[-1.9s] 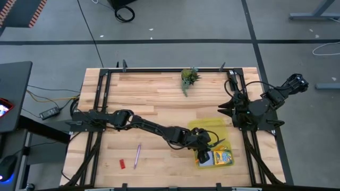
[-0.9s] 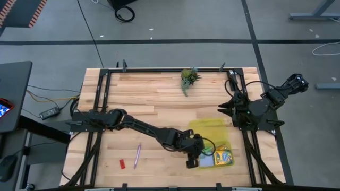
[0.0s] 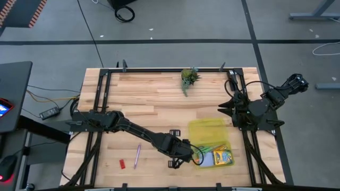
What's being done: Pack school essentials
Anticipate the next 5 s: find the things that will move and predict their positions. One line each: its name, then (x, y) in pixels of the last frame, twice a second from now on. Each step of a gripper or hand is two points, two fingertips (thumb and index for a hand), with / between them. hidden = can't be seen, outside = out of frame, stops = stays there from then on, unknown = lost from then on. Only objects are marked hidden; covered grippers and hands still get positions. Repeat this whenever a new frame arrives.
purple pen: (137, 157) (137, 157) hidden hidden (137, 157) (137, 157) (137, 157) hidden hidden hidden (204, 139)
robot's left gripper: (178, 147)/(178, 151) (164, 149)/(164, 152) (151, 154)/(151, 157) (136, 152)/(138, 154) (133, 153)/(139, 155) (135, 156)/(139, 157) (136, 157)/(137, 158) (143, 155)/(144, 156) (163, 147)/(164, 147) (184, 138)/(184, 139) (201, 137)/(201, 138)
robot's right gripper: (218, 110)/(219, 106) (218, 110)/(218, 106) (218, 110)/(218, 106) (218, 110)/(218, 106) (217, 110)/(218, 106) (217, 110)/(218, 106) (217, 110)/(218, 106) (217, 110)/(218, 106) (215, 114)/(216, 110) (219, 107)/(220, 103) (223, 97)/(224, 93)

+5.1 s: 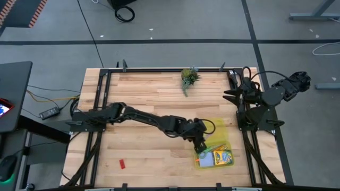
purple pen: (204, 139) (206, 143) stops
robot's left gripper: (203, 138)/(203, 139) (208, 143)/(208, 144) (205, 144)/(205, 148) (194, 145)/(194, 150) (177, 152)/(177, 154) (148, 158)/(148, 160) (131, 163)/(127, 170) (122, 163)/(116, 169) (123, 165)/(118, 170) (124, 163)/(118, 167) (124, 163)/(118, 167)

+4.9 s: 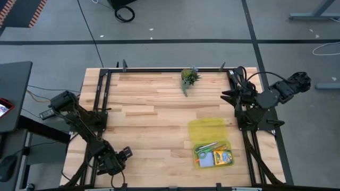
red eraser: hidden hidden hidden (140, 165) (158, 153) (178, 149) (196, 154) (206, 157) stops
robot's left gripper: (124, 163)/(118, 167) (123, 164)/(119, 166) (127, 166)/(125, 167) (140, 164)/(138, 166) (158, 151)/(157, 153) (177, 146)/(176, 148) (197, 150)/(196, 152) (208, 157)/(206, 159) (207, 155)/(203, 160) (203, 151)/(200, 157) (199, 149)/(197, 154)
robot's right gripper: (221, 97)/(222, 93) (220, 96)/(222, 92) (220, 97)/(221, 93) (215, 104)/(217, 101) (214, 111)/(215, 108) (216, 110)/(218, 106) (217, 108)/(219, 105) (218, 107)/(219, 103) (218, 107)/(219, 103) (222, 117)/(222, 113) (219, 130)/(219, 127)

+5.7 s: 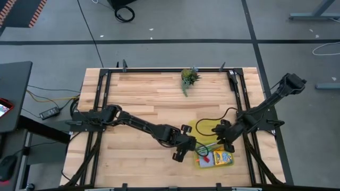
robot's left gripper: (190, 143)/(189, 147) (184, 142)/(183, 144) (182, 141)/(181, 142) (180, 135)/(180, 136) (175, 130)/(175, 130) (161, 121)/(161, 121) (152, 111)/(152, 111) (142, 105)/(142, 105) (132, 100)/(132, 100) stops
robot's right gripper: (218, 144)/(217, 140) (219, 142)/(218, 138) (219, 136)/(219, 132) (219, 126)/(219, 124) (222, 114)/(222, 114) (221, 109)/(221, 109) (213, 105)/(213, 105) (213, 97)/(213, 97) (214, 91)/(214, 91) (216, 88)/(216, 88) (216, 87)/(216, 87)

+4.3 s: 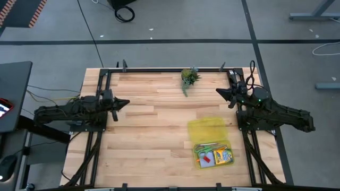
robot's right gripper: (216, 89)/(216, 89) (217, 86)/(217, 86) (213, 90)/(213, 90) (211, 95)/(211, 95) (212, 96)/(212, 96) (211, 98)/(211, 98) stops

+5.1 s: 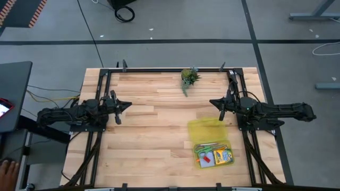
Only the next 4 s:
human hand: (0, 172)/(6, 161) (0, 172)/(6, 161) (0, 172)/(6, 161) (0, 172)/(6, 161) (0, 172)/(6, 161) (0, 172)/(6, 161) (0, 172)/(6, 162) (0, 176)/(3, 166) (0, 177)/(1, 167)

